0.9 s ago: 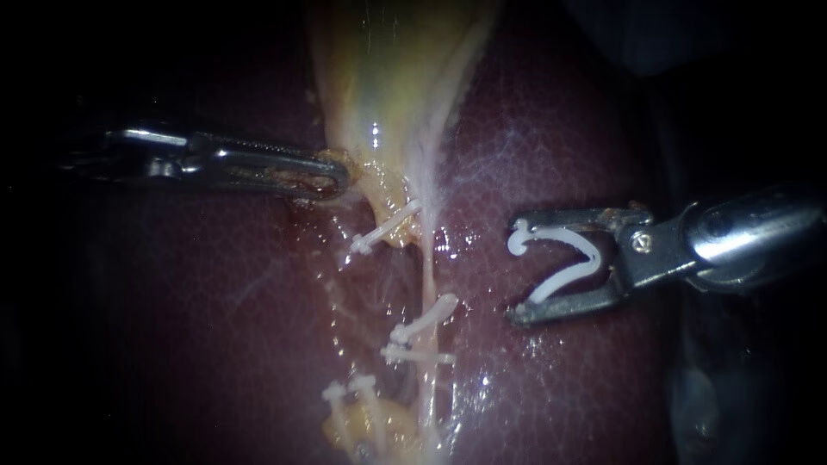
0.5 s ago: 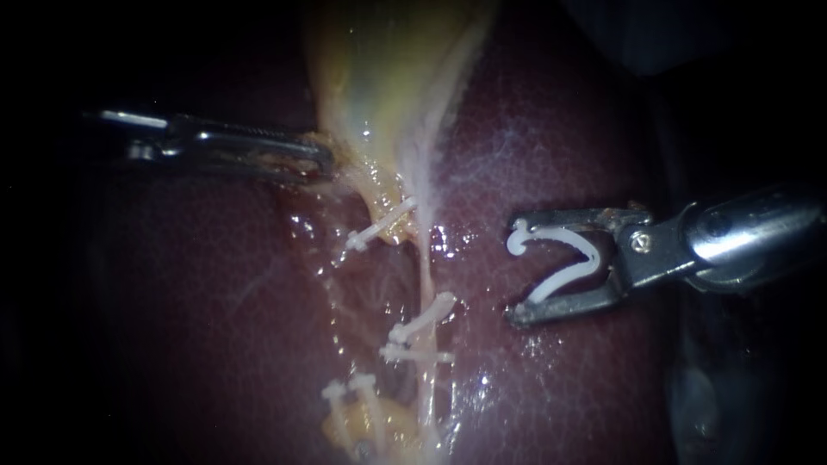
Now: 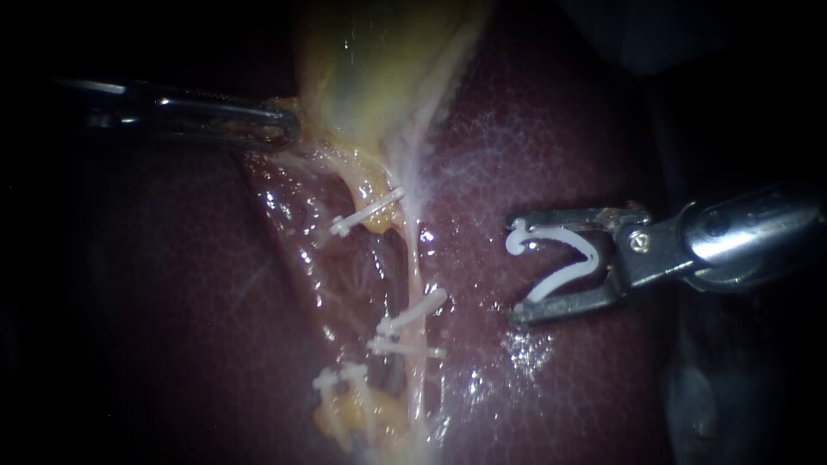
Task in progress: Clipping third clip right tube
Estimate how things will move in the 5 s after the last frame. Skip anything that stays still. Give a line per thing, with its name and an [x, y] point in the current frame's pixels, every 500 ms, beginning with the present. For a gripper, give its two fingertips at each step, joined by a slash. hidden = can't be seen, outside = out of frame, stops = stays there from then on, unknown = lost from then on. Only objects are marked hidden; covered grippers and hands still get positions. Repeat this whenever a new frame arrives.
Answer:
white surgical clip: [554, 264] [517, 260] [479, 257] [455, 261] [426, 266] [399, 256] [383, 251] [377, 243] [379, 233] stops
right gripper: [510, 221]/[508, 318] [477, 225]/[468, 310] [443, 229]/[428, 302] [424, 236]/[406, 298] [394, 248]/[382, 301] [363, 242]/[358, 284] [344, 238]/[339, 278] [335, 231]/[334, 269] [333, 223]/[338, 260] [331, 218]/[341, 253] [321, 224]/[327, 246]

